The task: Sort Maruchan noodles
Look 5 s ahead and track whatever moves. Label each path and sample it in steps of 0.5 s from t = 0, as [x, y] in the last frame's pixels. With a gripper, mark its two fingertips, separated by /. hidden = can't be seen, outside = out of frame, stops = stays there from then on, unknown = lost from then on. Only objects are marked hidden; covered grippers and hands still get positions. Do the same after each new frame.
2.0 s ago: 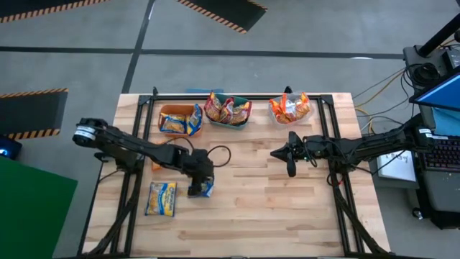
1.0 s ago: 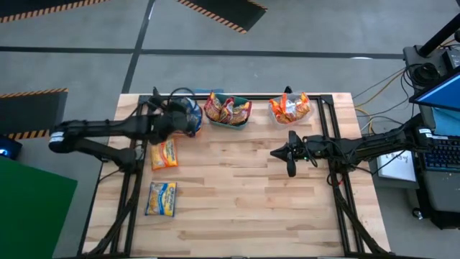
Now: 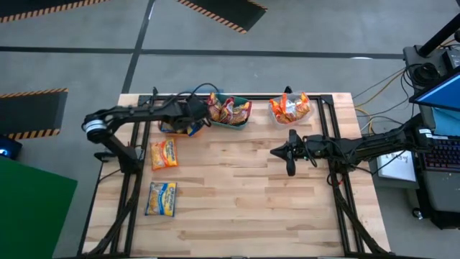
robot's left gripper: [185, 108]/[186, 110] [182, 106]/[186, 111] [172, 109]/[178, 115] [173, 106]/[179, 111] [171, 114]/[174, 117] [183, 120]/[183, 120] [189, 116]/[189, 116] [191, 116]/[191, 116] [184, 106]/[184, 106] [185, 112]/[185, 112] [193, 120]/[193, 120]

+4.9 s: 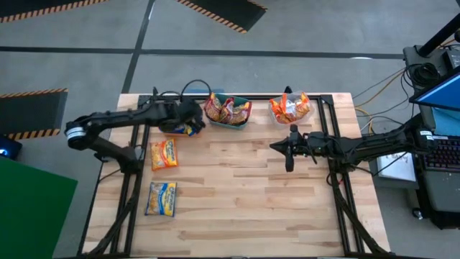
orange noodle packet: [164, 155] [164, 155] [164, 155] [176, 158] [184, 160] [185, 160] [185, 160] [191, 162] [199, 166] [200, 166] [208, 168]
robot's left gripper: [189, 112]/[189, 112] [189, 151]/[189, 151] [162, 155]/[162, 155] [174, 159]/[174, 159] [201, 171]/[201, 171] [192, 168]/[192, 168] [190, 161]/[190, 161] [194, 161]/[194, 161] [212, 170]/[212, 170] [189, 164]/[189, 164] [201, 167]/[201, 167]
robot's right gripper: [270, 146]/[270, 146] [270, 144]/[270, 144] [268, 141]/[268, 141] [267, 138]/[267, 138] [267, 136]/[267, 136] [267, 138]/[267, 138] stops

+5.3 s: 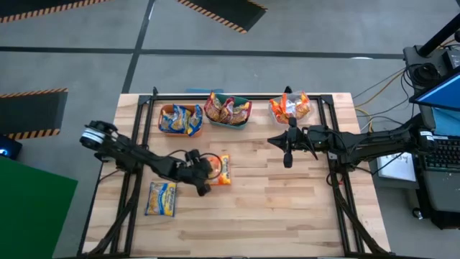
orange noodle packet: [218, 170] [226, 173] stops
robot's left gripper: [212, 170]/[212, 170] [222, 175]/[222, 175] [213, 170]/[213, 170] [210, 166]/[210, 166] [218, 169]/[218, 169] [222, 177]/[222, 177] [219, 179]/[219, 179] [216, 183]/[216, 183] stops
robot's right gripper: [268, 140]/[268, 140] [268, 140]/[268, 140] [268, 141]/[268, 141] [265, 148]/[265, 148] [250, 160]/[251, 160] [246, 169]/[246, 169] [240, 172]/[244, 169] [237, 175]/[242, 166] [236, 174]/[241, 165] [234, 174]/[239, 165] [232, 177]/[237, 168]

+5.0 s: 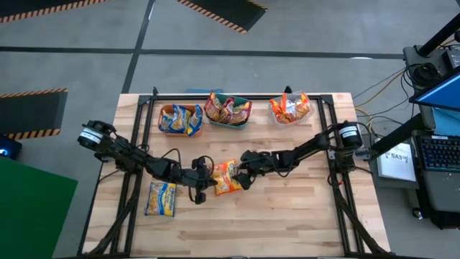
orange noodle packet: [226, 177] [226, 177] [225, 178] [224, 178] [224, 178] [224, 178] [224, 177] [226, 173] [238, 160] [259, 140] [280, 120]
robot's left gripper: [217, 183]/[217, 183] [214, 181]/[214, 181] [213, 178]/[213, 178] [213, 178]/[213, 178] [213, 178]/[213, 178] [213, 177]/[213, 177] [214, 177]/[214, 177] [208, 173]/[208, 173] [206, 163]/[206, 163] [205, 158]/[205, 158] [205, 158]/[205, 158]
robot's right gripper: [232, 177]/[237, 168] [230, 177]/[234, 168] [230, 178]/[234, 171] [231, 177]/[236, 172] [228, 177]/[233, 172] [223, 177]/[227, 172] [225, 175]/[226, 173] [225, 174]/[226, 173] [244, 143]/[245, 142] [295, 96]/[297, 95] [297, 105]/[298, 104]

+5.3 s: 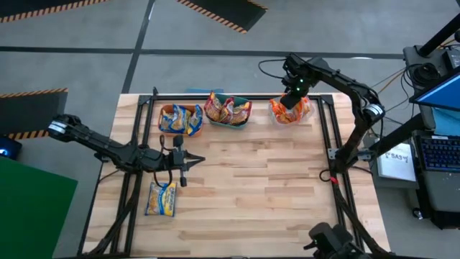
orange noodle packet: [293, 108] [294, 108] [296, 107] [297, 107] [299, 106] [300, 105] stops
robot's left gripper: [205, 158]/[205, 158] [205, 159]/[205, 159] [204, 160]/[204, 160] [204, 160]/[204, 160] [204, 159]/[204, 159] [204, 159]/[204, 159] [204, 159]/[204, 159] [204, 161]/[204, 161] [210, 171]/[210, 171] [178, 200]/[178, 200] [164, 197]/[164, 197]
robot's right gripper: [293, 102]/[294, 100] [295, 101]/[298, 99] [299, 98]/[301, 96] [298, 100]/[299, 100] [300, 92]/[303, 90] [302, 102]/[302, 102] [309, 96]/[309, 96] [288, 123]/[288, 123] [280, 135]/[280, 135] stops

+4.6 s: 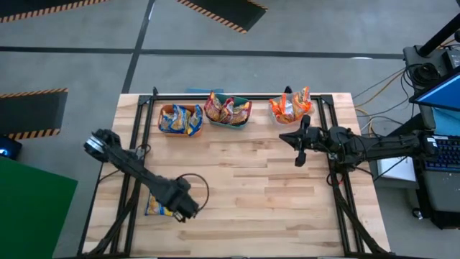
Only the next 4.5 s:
blue noodle packet: [161, 199] [161, 199] [161, 199] [188, 194] [206, 191] [206, 191] [206, 188] [206, 180] [206, 173] [201, 157]
robot's left gripper: [170, 201]/[170, 201] [176, 193]/[176, 193] [175, 188]/[175, 188] [180, 193]/[180, 193] [208, 201]/[208, 201] [200, 186]/[200, 186] [194, 179]/[199, 190] [198, 184]/[202, 192] [201, 184]/[202, 185] [180, 127]/[181, 128]

